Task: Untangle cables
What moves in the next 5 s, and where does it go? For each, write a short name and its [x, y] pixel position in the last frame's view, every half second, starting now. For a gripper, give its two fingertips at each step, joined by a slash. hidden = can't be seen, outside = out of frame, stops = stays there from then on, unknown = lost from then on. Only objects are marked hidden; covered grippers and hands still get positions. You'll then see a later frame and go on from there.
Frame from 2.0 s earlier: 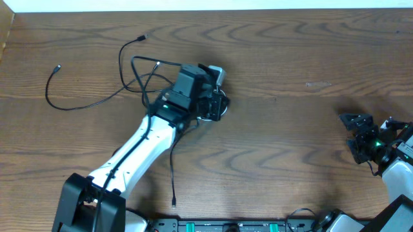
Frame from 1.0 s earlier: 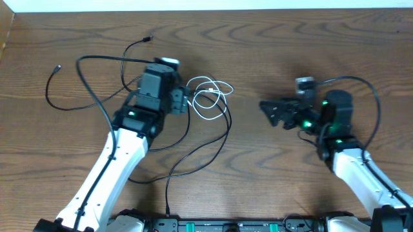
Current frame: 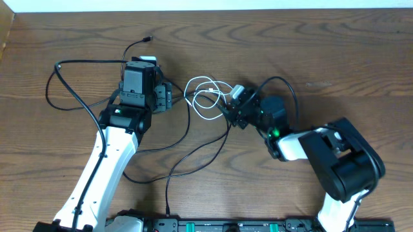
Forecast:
white cable: [208, 95] [203, 90] [206, 76] [250, 67] [284, 64] [296, 63] [304, 64] [323, 68] [323, 63] [314, 66] [304, 69]
long black cable: [152, 119] [152, 119] [152, 119] [169, 120] [181, 121] [186, 121] [193, 121] [197, 121] [201, 121] stops
short black cable: [177, 119] [177, 119] [177, 117] [207, 119] [228, 120] [237, 120] [247, 121] [253, 122] [257, 123] stops
robot's left gripper: [136, 85]/[164, 87] [136, 85]/[164, 87] [136, 85]/[164, 87] [136, 85]/[164, 87] [136, 85]/[164, 87] [136, 85]/[164, 87] [136, 85]/[164, 87] [136, 85]/[164, 87] [136, 85]/[164, 87] [168, 79]/[194, 85] [242, 87]/[262, 103]
robot's right gripper: [219, 106]/[234, 90] [217, 85]/[217, 85] [233, 44]/[233, 44] [299, 20]/[299, 20] [303, 43]/[303, 43] [357, 18]/[357, 18] [312, 64]/[312, 64] [385, 29]/[385, 29] [365, 26]/[365, 26] [352, 28]/[352, 28] [318, 39]/[318, 39]

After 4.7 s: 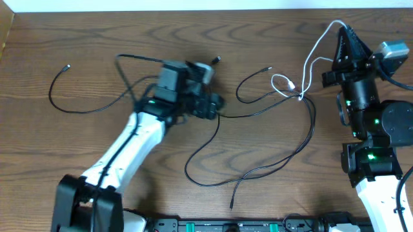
white cable: [310, 66] [300, 71] [290, 76] [293, 73] [315, 59] [362, 65] [354, 77] [333, 80] [353, 76] [369, 72] [368, 81]
short black cable: [257, 124] [256, 126] [256, 129] [256, 131] [257, 131] [257, 131] [261, 132] stops
robot's left gripper: [198, 91]/[219, 99] [242, 81]/[263, 94] [255, 79]/[276, 92] [267, 84]/[288, 98] [250, 88]/[272, 99] stops
robot's right gripper: [343, 30]/[343, 30] [309, 44]/[309, 44] [301, 54]/[301, 54] [308, 55]/[308, 55] [359, 31]/[359, 31] outside outside [363, 53]/[363, 53] [395, 50]/[395, 50] outside outside

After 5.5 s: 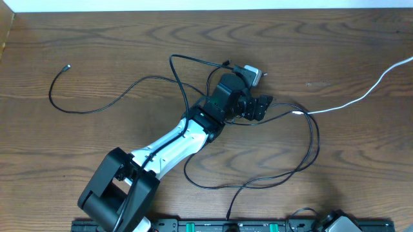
white cable: [363, 94] [363, 69] [376, 82] [393, 104] hidden hidden [405, 108] hidden [407, 107] stops
robot's left gripper: [250, 88]/[272, 99] [250, 88]/[272, 99] [250, 88]/[272, 99] [250, 88]/[272, 99] [250, 88]/[272, 99] [250, 88]/[272, 99] [250, 88]/[272, 99] [250, 88]/[272, 99] [211, 83]/[234, 87] [182, 85]/[204, 85] [182, 85]/[204, 85]
robot's right gripper: outside outside outside outside outside outside [383, 47]/[408, 50] [298, 77]/[319, 72] [291, 109]/[311, 102] [293, 115]/[307, 108] [300, 116]/[300, 116]

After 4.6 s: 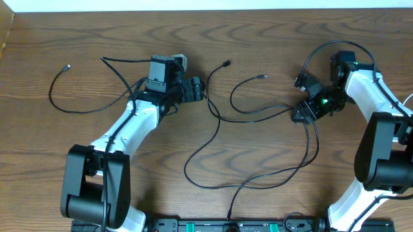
short black cable: [261, 132] [254, 131] [312, 61] [347, 48] [376, 50] [385, 63] [391, 63] [388, 79] [379, 81] [372, 87] [367, 93]
robot's right gripper: [293, 119]/[306, 112] [300, 115]/[300, 115] [347, 2]/[347, 2] outside outside outside outside outside outside [405, 33]/outside [364, 76]/[389, 70]

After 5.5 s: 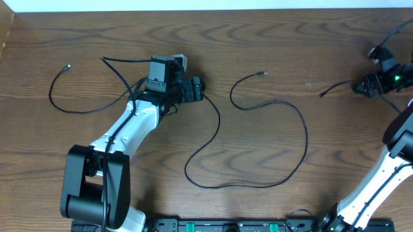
long black cable: [198, 124] [198, 124] [198, 124] [198, 124] [198, 124] [198, 124] [198, 124] [198, 125] [198, 126] [206, 118] [225, 100]
short black cable: [367, 93] [361, 94] hidden hidden hidden [409, 89] [409, 88] [408, 86] [407, 84] [407, 84] hidden
robot's right gripper: [355, 90]/[374, 84] [363, 89]/[363, 89] outside outside outside outside [330, 78]/[353, 71] [288, 111]/[303, 97] [280, 117]/[284, 111] [296, 104]/[296, 104] [375, 29]/[375, 29]

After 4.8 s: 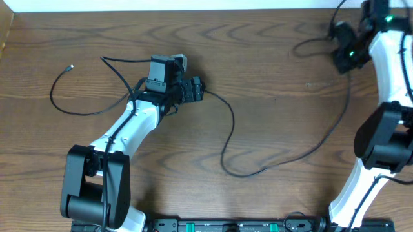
long black cable: [219, 105] [232, 93] [237, 93] [245, 97] [248, 104] [248, 108] [248, 108] [248, 108] [247, 109] [247, 111] [284, 81]
robot's right gripper: [341, 63]/[341, 63] outside outside outside outside [395, 39]/outside [304, 76]/[323, 69] [293, 101]/[310, 96] [277, 104]/[291, 98] [284, 104]/[284, 104] [360, 25]/[360, 25]

